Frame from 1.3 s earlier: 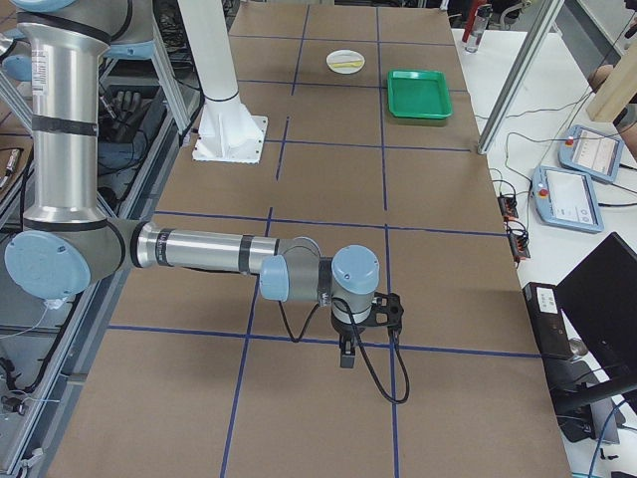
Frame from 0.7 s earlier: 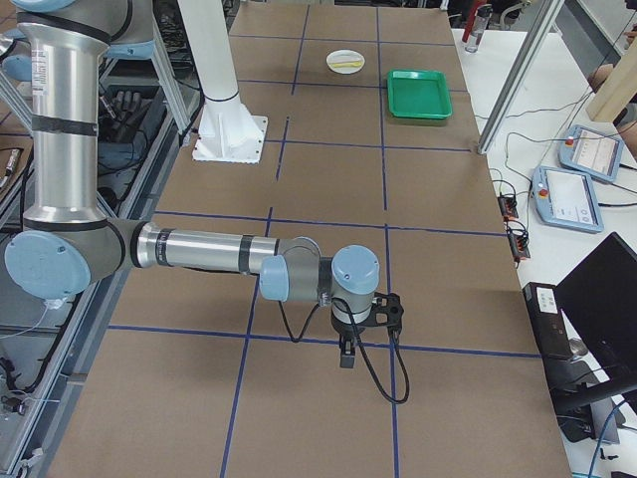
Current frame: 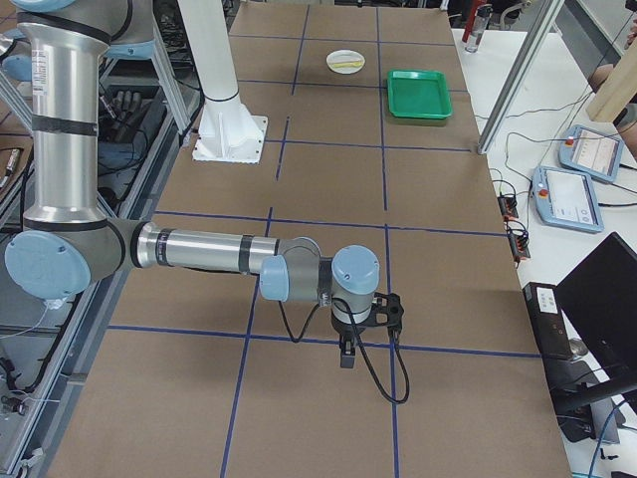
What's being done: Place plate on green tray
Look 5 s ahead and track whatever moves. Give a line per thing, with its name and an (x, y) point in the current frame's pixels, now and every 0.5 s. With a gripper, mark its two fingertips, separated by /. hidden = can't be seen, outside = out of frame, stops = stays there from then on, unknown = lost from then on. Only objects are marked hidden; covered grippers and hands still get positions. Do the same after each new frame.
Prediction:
white plate with yellow utensils: (345, 62) (345, 62) (345, 62) (345, 62) (345, 63) (344, 57) (342, 46) (367, 52) (392, 64) (412, 78) (413, 84)
right gripper: outside outside (351, 46)/(351, 42) (349, 49)/(349, 46) (346, 52)/(346, 50) (343, 49)/(344, 47) (341, 39)/(342, 37) (365, 44)/(365, 42) (387, 56)/(385, 54) (404, 69)/(402, 67) (406, 73)/(401, 71)

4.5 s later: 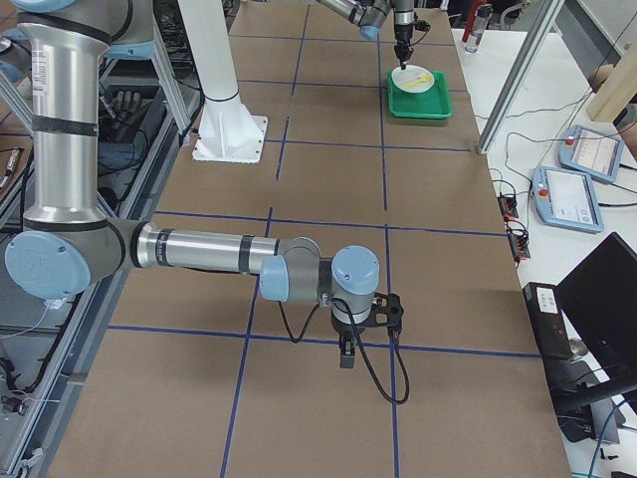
white plate with yellow utensils: (413, 79) (413, 85) (414, 90) stops
right gripper: (404, 70)/(402, 68) (406, 73)/(401, 71) (407, 77)/(400, 74) (406, 71)/(398, 68) (401, 54)/(396, 51) (397, 37)/(394, 34) outside outside outside outside outside

